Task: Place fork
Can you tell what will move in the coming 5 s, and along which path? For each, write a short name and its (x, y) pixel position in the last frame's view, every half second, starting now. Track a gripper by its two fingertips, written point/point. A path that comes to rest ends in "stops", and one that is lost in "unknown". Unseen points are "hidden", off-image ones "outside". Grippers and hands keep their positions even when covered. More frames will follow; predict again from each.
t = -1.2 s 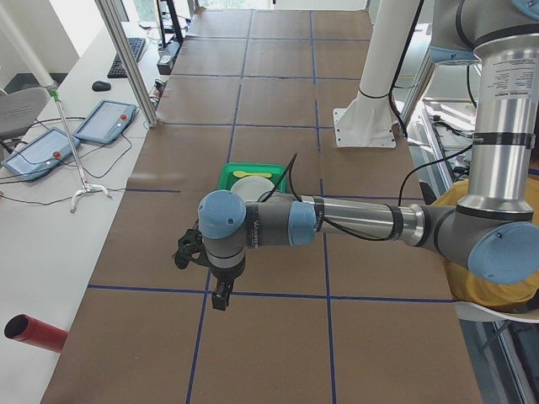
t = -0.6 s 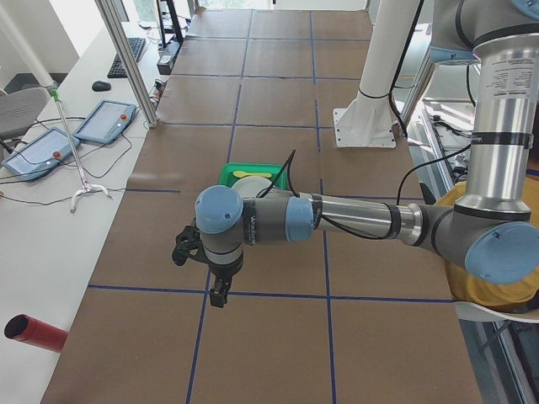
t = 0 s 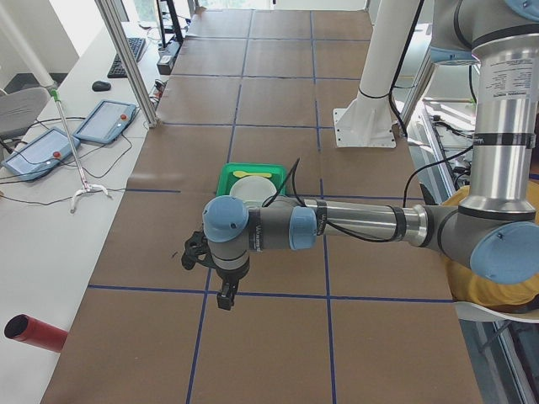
robot gripper: (224, 309)/(227, 304) (236, 259)/(239, 255) (245, 225)/(246, 221) (246, 219)/(248, 214) (248, 212)/(249, 207) (249, 208)/(250, 203) (249, 208)/(250, 203) (249, 207)/(250, 202) (249, 202)/(250, 199) (249, 200)/(250, 198) (246, 210)/(247, 207)

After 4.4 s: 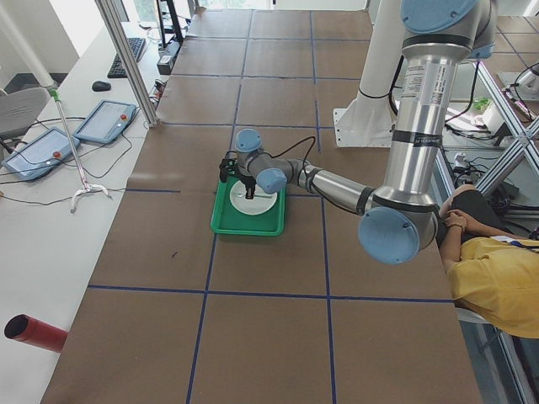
pale plastic fork: (253, 196) (250, 205) (247, 214) (246, 219) (245, 221) (245, 222) (245, 222) (245, 222) hidden hidden hidden
robot gripper: (249, 199)/(250, 196) (247, 208)/(247, 205) (244, 217)/(245, 214) (240, 222)/(242, 219) (236, 223)/(238, 219) (222, 238)/(225, 233) (202, 261)/(205, 255) (198, 283)/(201, 277) (214, 301)/(217, 296) (215, 312)/(219, 306) (215, 316)/(218, 311)

